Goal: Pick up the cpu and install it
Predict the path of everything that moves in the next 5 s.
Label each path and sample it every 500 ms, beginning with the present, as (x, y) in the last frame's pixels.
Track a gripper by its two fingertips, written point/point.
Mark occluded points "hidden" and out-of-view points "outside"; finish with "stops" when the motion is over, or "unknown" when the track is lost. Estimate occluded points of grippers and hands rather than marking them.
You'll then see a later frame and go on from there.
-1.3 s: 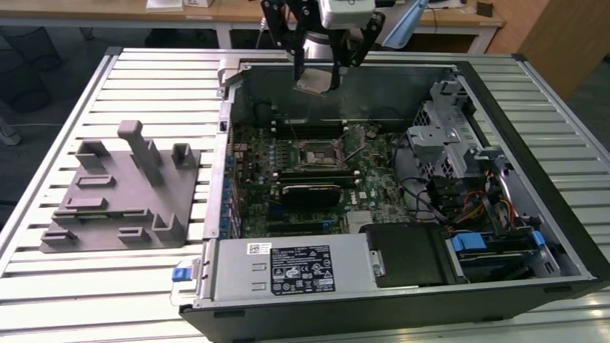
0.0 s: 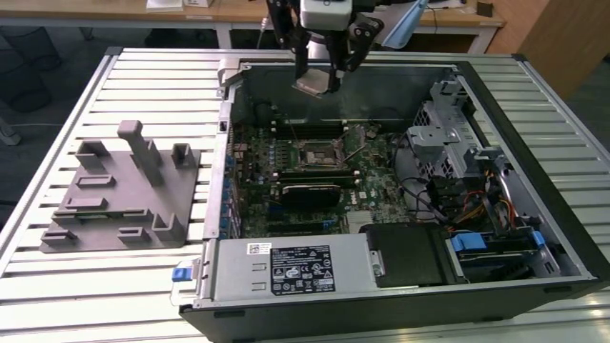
gripper: (330, 106)/(302, 94) (329, 107)/(303, 94) (329, 108)/(304, 94) (328, 109)/(304, 94) (327, 110)/(306, 94) (326, 111)/(306, 94) (325, 112)/(307, 94) (324, 113)/(308, 95) stops

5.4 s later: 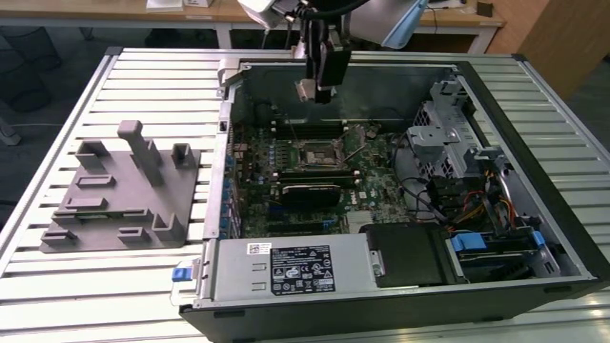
square silver CPU: (315, 89) (315, 90) (315, 91) (315, 91) (315, 92) (315, 94) (316, 96) (317, 99) (317, 102) (318, 105) (319, 107)
gripper: (320, 117)/(312, 97) (320, 119)/(313, 99) (320, 119)/(313, 99) (320, 119)/(314, 99) (320, 120)/(313, 100) (319, 123)/(313, 102) (319, 123)/(313, 103) (320, 125)/(315, 105) (320, 129)/(315, 109) (320, 132)/(315, 113) (323, 133)/(317, 114)

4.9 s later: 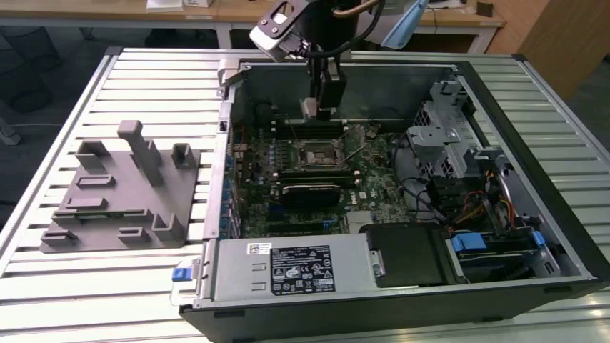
square silver CPU: (318, 107) (320, 109) (322, 112) (323, 115) (323, 117) (322, 119) (322, 122) (322, 125) (322, 129) (322, 132) (322, 134)
gripper: (322, 133)/(316, 113) (326, 134)/(321, 115) (326, 137)/(321, 118) (326, 139)/(321, 120) (326, 141)/(321, 123) (325, 143)/(320, 124) (325, 145)/(320, 127) (324, 149)/(321, 130) (324, 152)/(321, 134) (324, 155)/(321, 137) (324, 158)/(321, 140)

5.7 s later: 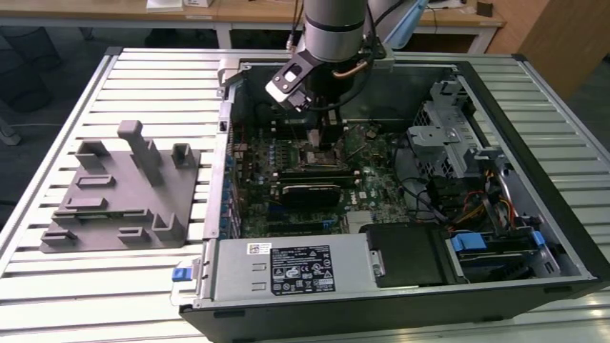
square silver CPU: (322, 136) (322, 139) (322, 142) (322, 144) (323, 146) (323, 148) stops
gripper: (324, 160)/(321, 141) (324, 163)/(321, 145) (324, 165)/(321, 148) (325, 167)/(321, 149) (324, 168)/(321, 150) stops

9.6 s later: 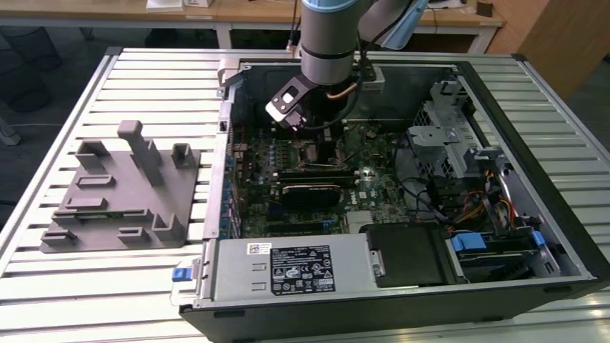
gripper: (322, 174)/(319, 152) (321, 169)/(319, 155) (321, 164)/(320, 156) (321, 158)/(321, 157) (321, 156)/(321, 156) (321, 155)/(321, 154) (321, 154)/(321, 153) (321, 153)/(321, 152) (321, 151)/(321, 151) (322, 149)/(322, 149) (322, 144)/(322, 144)

